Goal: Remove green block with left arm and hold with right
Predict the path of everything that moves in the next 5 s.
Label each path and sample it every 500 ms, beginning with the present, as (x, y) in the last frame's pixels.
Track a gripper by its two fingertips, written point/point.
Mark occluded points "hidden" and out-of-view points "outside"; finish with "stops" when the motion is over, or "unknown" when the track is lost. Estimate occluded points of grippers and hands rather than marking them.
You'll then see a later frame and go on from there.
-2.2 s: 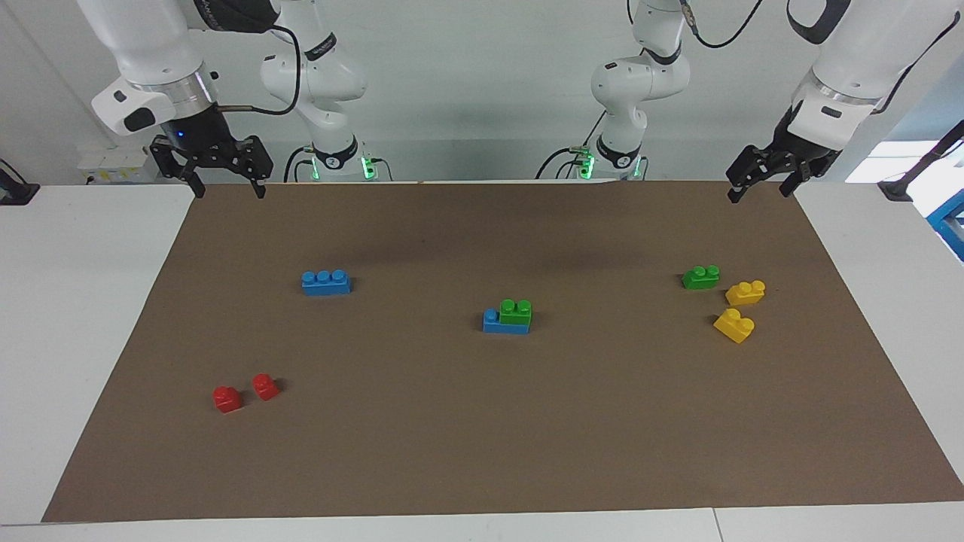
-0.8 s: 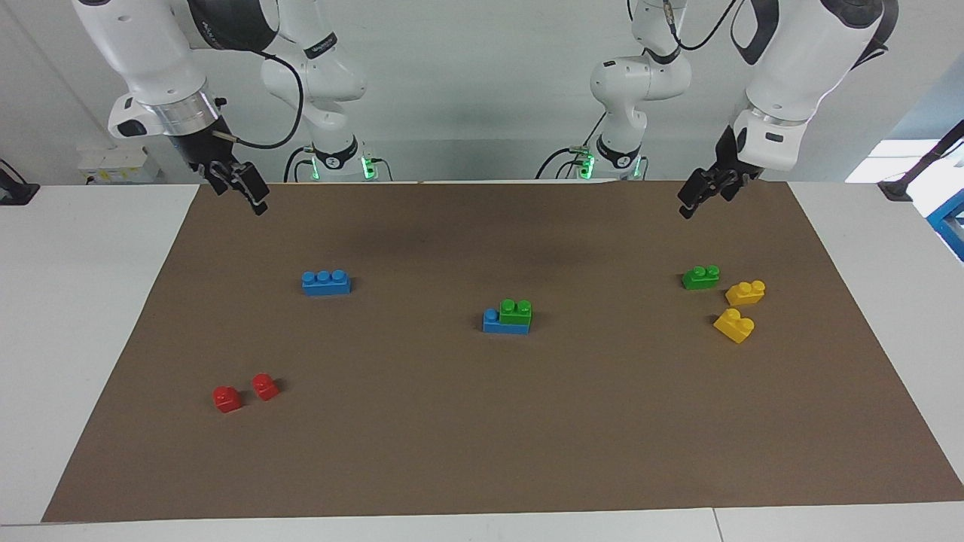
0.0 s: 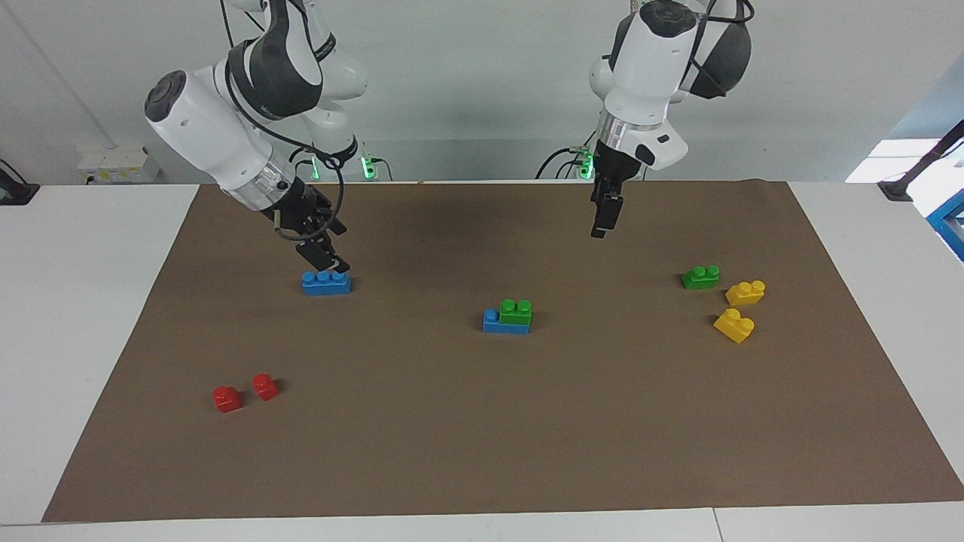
robot's left gripper: (599, 235)/(598, 202) (558, 271)/(548, 237) (544, 298)/(532, 263) (535, 324)/(524, 288) (533, 331)/(522, 295) stops
robot's right gripper: (342, 234)/(345, 269) (391, 261)/(387, 300) (425, 271)/(424, 310) (446, 288)/(445, 326) (472, 295)/(472, 329) (480, 299)/(480, 333) (489, 303)/(488, 335) (494, 303)/(494, 336) (494, 309)/(494, 338) (497, 317)/(497, 333) (497, 321)/(497, 333)

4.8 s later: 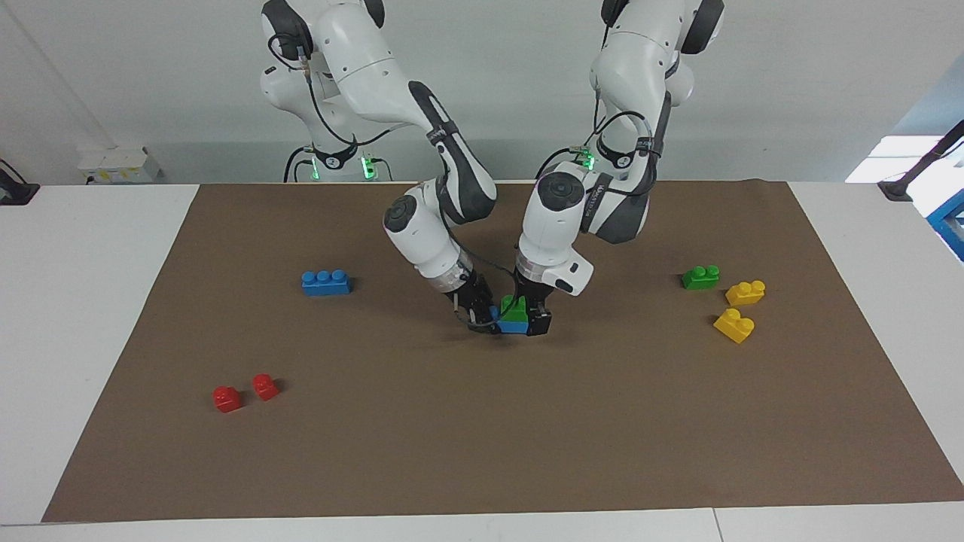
green block: (514, 309) (511, 312) (524, 302) (568, 290) (633, 291) (679, 301) (684, 313) (685, 315) (688, 315) stops
long blue block: (506, 322) (506, 325) (507, 325) (501, 325) (485, 325) (425, 320) (350, 328) (334, 335) (320, 339) (316, 339) (312, 341)
robot's left gripper: (532, 334)/(520, 300) (523, 325)/(519, 310) (530, 319)/(525, 305) (574, 290)/(567, 277) (658, 304)/(655, 290) (689, 316)/(692, 305) (691, 327)/(696, 316) (690, 330)/(697, 320) (692, 330)/(700, 320) (692, 335)/(712, 311) (704, 319)/(726, 294)
robot's right gripper: (497, 320)/(497, 332) (496, 323)/(496, 335) (499, 324)/(499, 336) (497, 324)/(497, 336) (482, 326)/(483, 338) (402, 323)/(404, 336) (339, 330)/(340, 343) (322, 338)/(322, 351) (314, 339)/(312, 352) (307, 339)/(305, 352) (305, 337)/(302, 353)

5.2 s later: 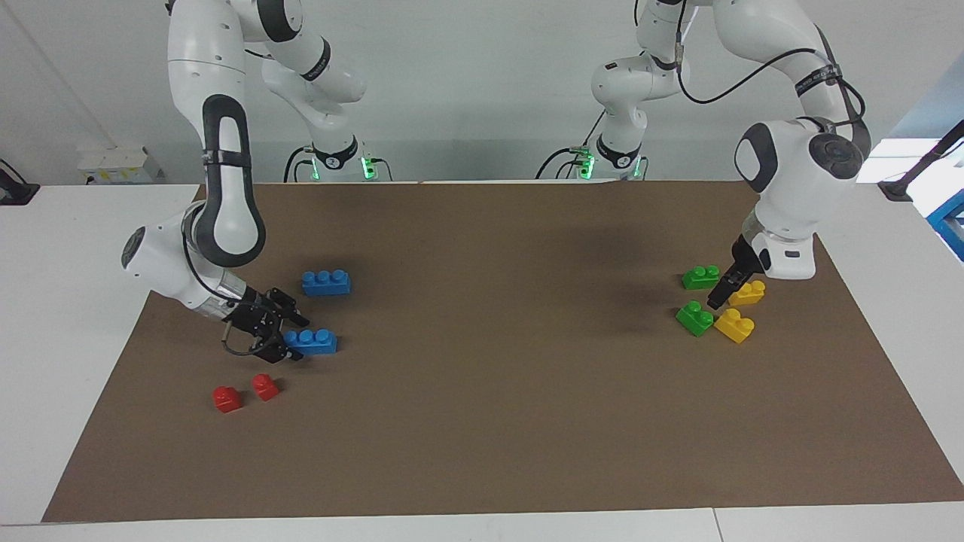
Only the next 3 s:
robot's left gripper: (714, 305)/(737, 280) (735, 265)/(762, 240) (734, 213)/(779, 201) (731, 208)/(777, 198) (732, 205)/(782, 202) stops
robot's right gripper: (307, 327)/(301, 357) (308, 301)/(302, 338) (266, 272)/(280, 301) (220, 233)/(260, 246) (219, 197)/(264, 206) (213, 196)/(259, 206) (203, 198)/(253, 204)

